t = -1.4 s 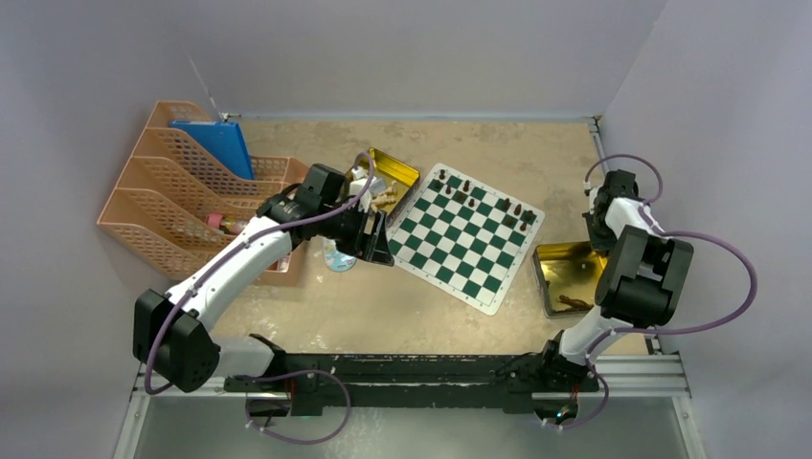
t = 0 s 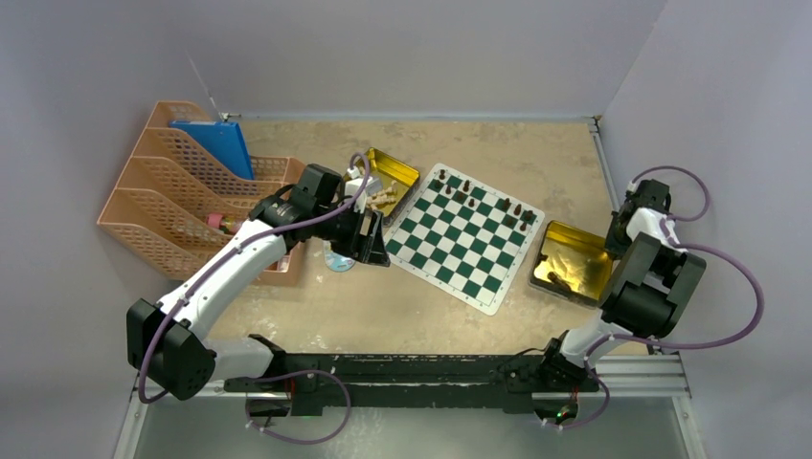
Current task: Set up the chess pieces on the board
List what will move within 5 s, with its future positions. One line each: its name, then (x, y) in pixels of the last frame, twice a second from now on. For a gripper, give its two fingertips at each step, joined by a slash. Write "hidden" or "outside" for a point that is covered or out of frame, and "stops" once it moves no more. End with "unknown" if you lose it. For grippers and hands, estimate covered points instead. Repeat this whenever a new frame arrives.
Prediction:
dark chess pawn: (552, 275) (550, 272) (548, 269) (547, 266) (547, 266) (547, 265) stops
robot's right gripper: (613, 257)/(613, 257) (617, 258)/(617, 258) (615, 257)/(615, 257) (611, 255)/(611, 255) (609, 252)/(617, 255) (637, 214)/(645, 217) (584, 205)/(588, 208) (544, 250)/(547, 252) (539, 248)/(543, 252) stops

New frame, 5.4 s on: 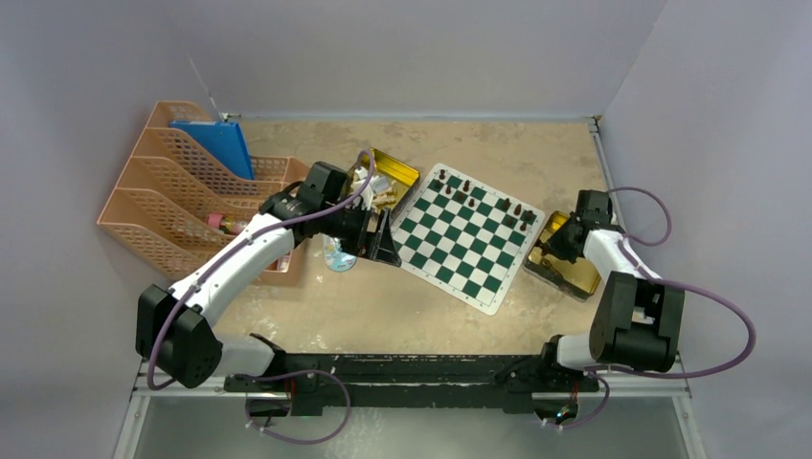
dark chess pawn: (544, 259) (544, 256) (544, 256) (544, 255) (548, 252) (562, 214) (510, 200) (494, 207) stops
robot's left gripper: (380, 257)/(401, 262) (378, 260)/(399, 264) (377, 261)/(398, 264) (376, 261)/(397, 264) (374, 262)/(396, 266) (365, 261)/(389, 263) (353, 248)/(383, 248) stops
robot's right gripper: (549, 250)/(549, 250) (555, 241)/(560, 244) (551, 241)/(557, 245) (547, 246)/(552, 250) (551, 248)/(553, 249) (562, 213)/(563, 214) (510, 198)/(511, 198) (496, 206)/(497, 206) stops

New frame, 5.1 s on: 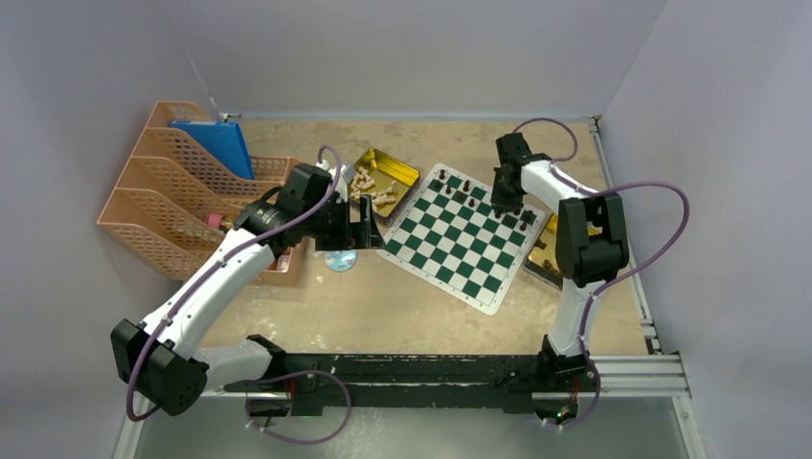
dark chess pawn: (540, 245) (540, 245) (540, 245) (540, 245) (540, 245) (540, 245) (540, 245) (540, 245) (542, 244) (552, 232) (566, 212)
robot's left gripper: (351, 246)/(384, 244) (352, 246)/(384, 245) (349, 248)/(382, 246) (345, 249)/(378, 248) (342, 252)/(375, 251) (339, 253)/(372, 253) (337, 254)/(370, 255) (337, 255)/(369, 256) (338, 256)/(370, 256) (340, 256)/(372, 256) (345, 255)/(376, 256)
robot's right gripper: (499, 211)/(500, 211) (496, 211)/(503, 212) (504, 194)/(512, 196) (555, 202)/(561, 209) (563, 235)/(566, 244) (553, 235)/(554, 243) (549, 238)/(549, 247) (547, 238)/(547, 248) (546, 239)/(546, 247) (552, 241)/(552, 243) (574, 209)/(575, 211)

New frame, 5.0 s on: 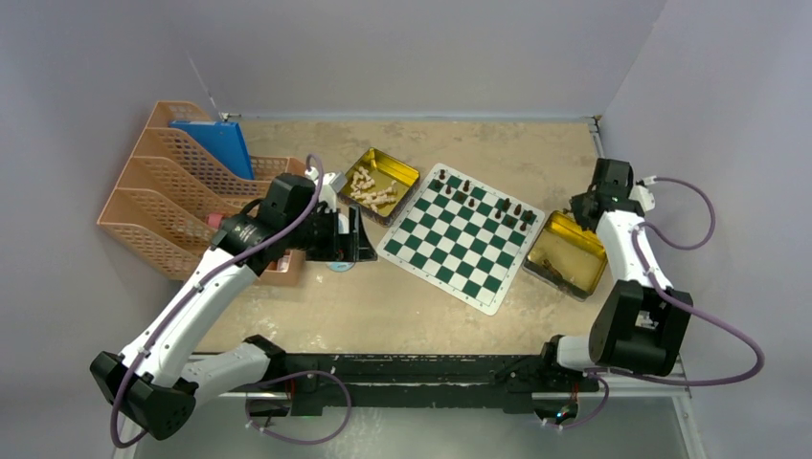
dark chess pawn: (566, 212) (514, 195) (477, 202) (464, 201) (461, 199) (458, 198) (455, 200) (460, 204) (496, 175) hidden hidden
robot's left gripper: (345, 255)/(376, 255) (370, 237)/(393, 238) (406, 212)/(425, 215) (441, 202)/(456, 207) (445, 200)/(459, 204) (452, 202)/(459, 204) (452, 211)/(454, 212) (436, 223)/(442, 229) (399, 234)/(418, 246) (369, 248)/(392, 260) (362, 252)/(386, 265)
robot's right gripper: (575, 210)/(575, 211) (518, 191)/(519, 192) (481, 197)/(482, 198) (466, 193)/(466, 195) (465, 191)/(466, 192) (462, 193)/(463, 194) (460, 193)/(460, 194) (466, 195)/(467, 196) (503, 168)/(504, 168) (496, 186)/(497, 186) (486, 201)/(487, 202)

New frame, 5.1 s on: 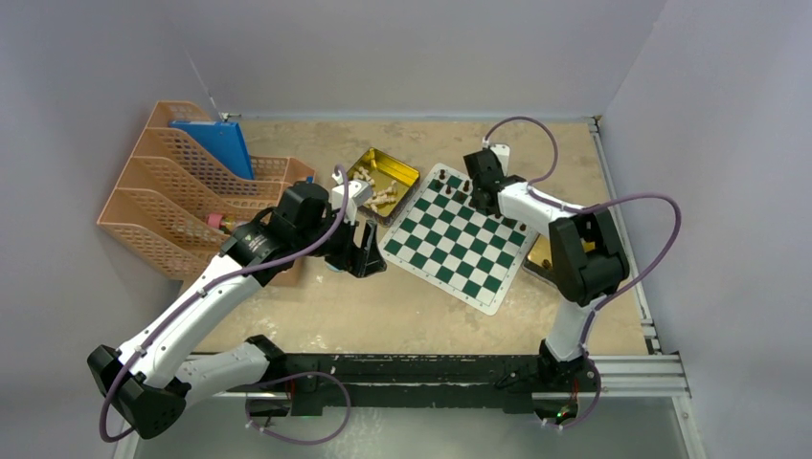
gold tin holding dark pieces: (567, 255) (567, 255) (567, 255) (567, 255) (567, 255) (567, 255) (567, 255) (567, 255) (570, 263) (574, 275) (578, 279)
robot's right gripper: (487, 202)/(488, 202) (488, 205)/(489, 205) (487, 200)/(488, 200) (486, 202)/(491, 202) (486, 180)/(496, 181) (546, 172)/(554, 171) (559, 205)/(564, 202) (557, 215)/(562, 213) (569, 218)/(571, 217) (601, 242)/(601, 242) (616, 253)/(616, 253)

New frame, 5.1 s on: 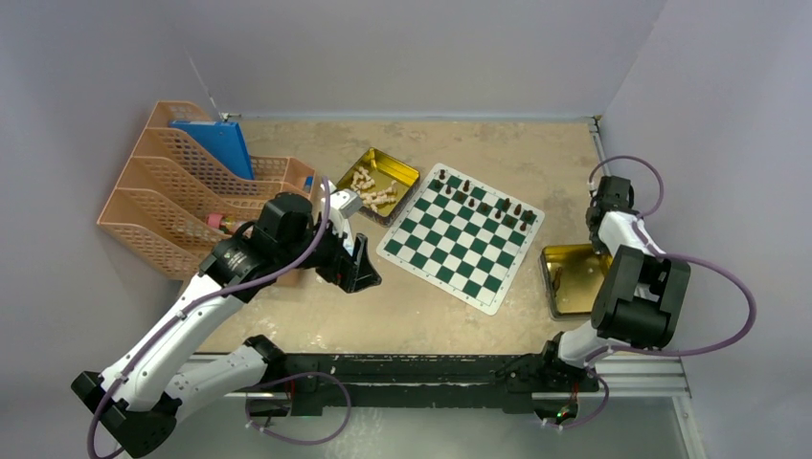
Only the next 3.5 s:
gold tin holding dark pieces: (579, 279) (576, 266) (572, 256) stops
tall dark chess piece: (557, 279) (551, 263) (547, 250) stops
robot's left gripper: (356, 261)/(381, 279) (355, 259)/(380, 277) (355, 254)/(380, 273) (356, 251)/(382, 270) (356, 250)/(381, 269) (349, 247)/(377, 264) (349, 229)/(378, 238) (382, 198)/(396, 204)
robot's right gripper: (615, 253)/(615, 253) (616, 252)/(616, 252) (614, 248)/(614, 248) (614, 248)/(614, 248) (612, 249)/(615, 250) (608, 239)/(633, 247) (574, 175)/(611, 184) (549, 158)/(587, 171)

